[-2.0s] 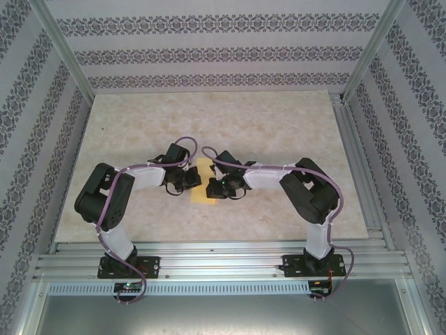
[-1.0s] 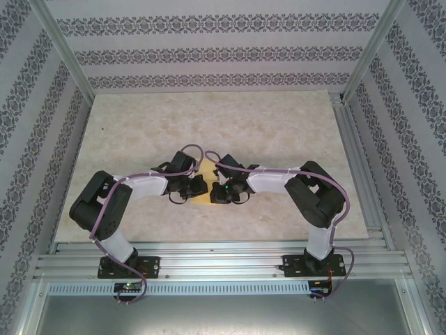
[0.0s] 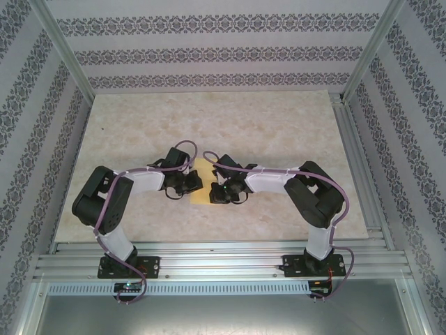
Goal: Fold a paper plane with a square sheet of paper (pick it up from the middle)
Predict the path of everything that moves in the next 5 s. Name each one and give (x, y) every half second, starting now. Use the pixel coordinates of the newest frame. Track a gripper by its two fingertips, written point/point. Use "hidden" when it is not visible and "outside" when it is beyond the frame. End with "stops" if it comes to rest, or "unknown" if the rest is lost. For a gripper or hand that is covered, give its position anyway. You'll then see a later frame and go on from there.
yellow paper sheet: (205, 181) (203, 180) (204, 179) (204, 179) (205, 179) (200, 171) (191, 165) (181, 170) (186, 169) (198, 172) (200, 172)
robot's left gripper: (200, 188)/(201, 187) (188, 177)/(190, 175) (179, 177)/(188, 172) (188, 186)/(200, 181) (196, 186)/(205, 182) (201, 178)/(202, 178) (181, 155)/(182, 155) (182, 164)/(183, 165) (198, 177)/(204, 179) (204, 178)/(215, 182) (190, 160)/(209, 161)
robot's right gripper: (213, 203)/(213, 203) (211, 202)/(212, 202) (205, 188)/(211, 188) (208, 177)/(214, 177) (214, 175)/(220, 176) (224, 165)/(237, 169) (238, 156)/(260, 162) (247, 156)/(267, 164) (255, 158)/(275, 168) (254, 158)/(273, 169) (230, 163)/(247, 172)

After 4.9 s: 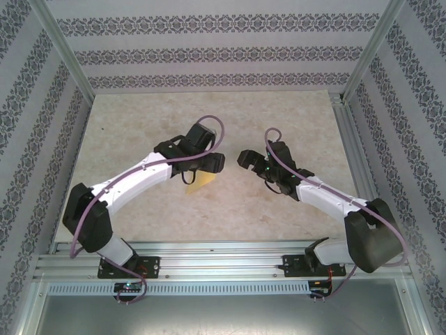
yellow paper sheet: (200, 172) (201, 172) (204, 173) (210, 176) (216, 179) (217, 181) (217, 181) (217, 180) stops
robot's left gripper: (201, 160)/(219, 163) (163, 178)/(181, 172) (163, 178)/(181, 170) (183, 173)/(197, 168) (208, 179)/(214, 177) (207, 182)/(212, 181) (208, 182)/(213, 180) (211, 185)/(217, 183) (211, 188)/(215, 186) (208, 171)/(213, 170) (208, 175)/(211, 174)
robot's right gripper: (241, 158)/(258, 168) (198, 177)/(212, 184) (199, 181)/(201, 182) (216, 185)/(216, 185) (220, 193)/(223, 194) (221, 197)/(224, 198) (224, 197)/(225, 197) (226, 200)/(226, 200) (220, 190)/(220, 190) (219, 189)/(219, 189) (217, 184)/(217, 184)

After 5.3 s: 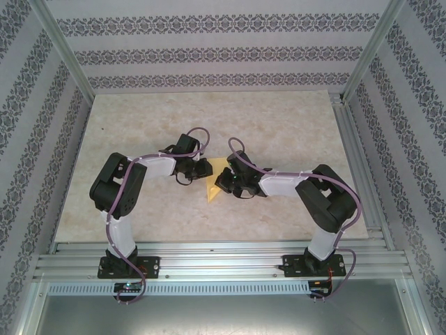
robot's left gripper: (208, 175)/(211, 174) (208, 175)/(211, 174) (209, 175)/(212, 174) (209, 175)/(212, 174) (209, 175)/(212, 174) (209, 175)/(212, 174) (205, 171)/(210, 169) (196, 172)/(200, 170) (210, 180)/(211, 179) (209, 186)/(209, 186) (209, 186)/(209, 186)

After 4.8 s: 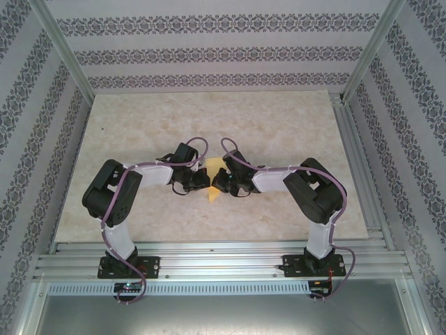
robot's right gripper: (213, 186)/(213, 186) (213, 185)/(213, 185) (215, 190)/(215, 190) (215, 190)/(215, 190) (214, 190)/(214, 190) (210, 196)/(210, 196) (208, 198)/(208, 198) (207, 200)/(207, 200) (208, 201)/(208, 201) (219, 182)/(219, 182) (219, 185)/(219, 185)

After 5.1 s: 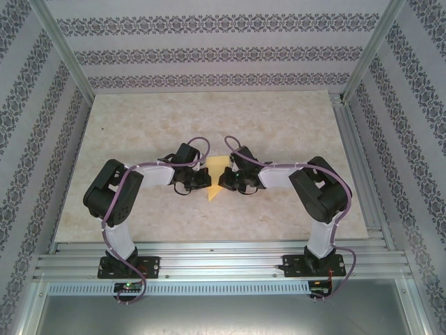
yellow paper sheet: (217, 174) (217, 174) (217, 174) (217, 174) (217, 174) (216, 174) (215, 174) (216, 170) (218, 164) (220, 159) (221, 164)
robot's left gripper: (210, 186)/(210, 186) (210, 185)/(210, 185) (210, 185)/(210, 185) (210, 185)/(210, 185) (210, 185)/(210, 185) (204, 184)/(211, 182) (200, 187)/(207, 185) (197, 187)/(204, 185) (191, 179)/(206, 176) (180, 169)/(201, 169) (189, 172)/(207, 177)
robot's right gripper: (220, 185)/(220, 185) (226, 181)/(226, 181) (231, 178)/(231, 178) (223, 173)/(223, 173) (229, 175)/(229, 175) (229, 169)/(236, 173) (218, 176)/(225, 180) (215, 180)/(218, 182) (218, 169)/(218, 169) (216, 161)/(216, 161) (215, 167)/(217, 170)

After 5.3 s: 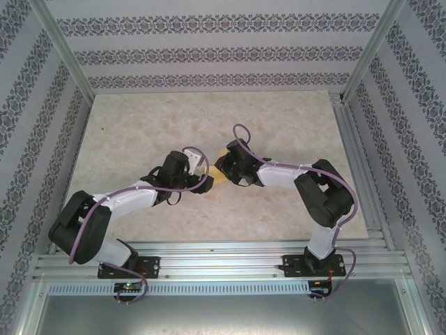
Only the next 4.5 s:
robot's left gripper: (195, 173)/(211, 180) (206, 175)/(217, 183) (209, 172)/(219, 179) (211, 172)/(218, 177) (211, 175)/(215, 178) (216, 180)/(218, 181) (217, 183)/(219, 184) stops
robot's right gripper: (217, 166)/(221, 170) (218, 167)/(222, 171) (218, 164)/(221, 168) (222, 164)/(225, 169) (225, 163)/(228, 167) (233, 165)/(237, 168) (228, 169)/(231, 172) (225, 170)/(228, 172) (223, 172)/(228, 175) (221, 173)/(227, 176)

